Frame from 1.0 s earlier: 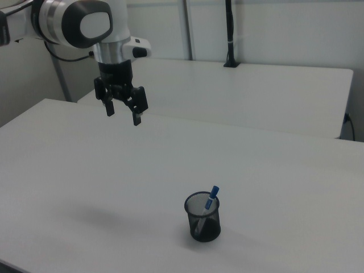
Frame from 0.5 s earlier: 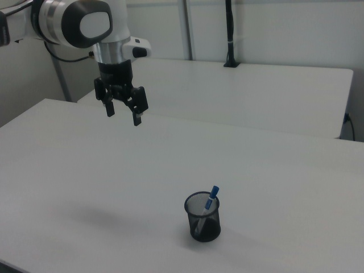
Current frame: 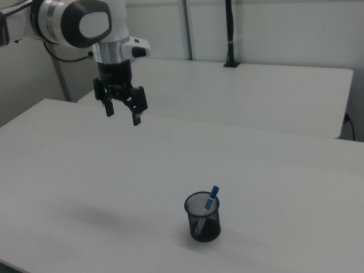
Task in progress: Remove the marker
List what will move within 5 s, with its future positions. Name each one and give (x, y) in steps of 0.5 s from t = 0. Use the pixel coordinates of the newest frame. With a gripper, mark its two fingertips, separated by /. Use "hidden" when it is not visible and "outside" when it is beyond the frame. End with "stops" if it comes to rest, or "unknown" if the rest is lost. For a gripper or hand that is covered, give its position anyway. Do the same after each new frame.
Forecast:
blue and white marker: (206, 211) (206, 211) (206, 211) (206, 211) (206, 211) (206, 211) (205, 210) (204, 209) (207, 209) (207, 201) (193, 173)
gripper: (137, 124)/(113, 116) (142, 125)/(118, 118) (166, 135)/(141, 129) (187, 155)/(161, 149) (201, 168)/(178, 163) (218, 183)/(198, 178) (222, 192)/(203, 188) (221, 194)/(207, 190) (219, 193)/(212, 192) (219, 185)/(213, 183) (212, 152)/(206, 150)

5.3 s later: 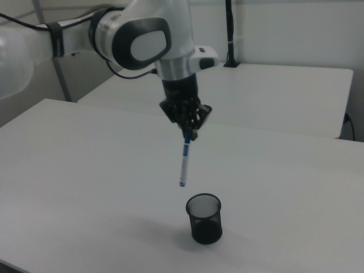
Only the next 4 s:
blue and white marker: (185, 158) (149, 164) (114, 171) (115, 178) (118, 185) (122, 192) stops
gripper: (196, 139)/(190, 137) (150, 139)/(144, 138) (124, 153)/(118, 152) (122, 164)/(117, 163) (123, 167)/(118, 165) (127, 166)/(115, 163) (134, 146)/(116, 140) (127, 122)/(104, 113) (131, 122)/(107, 113)

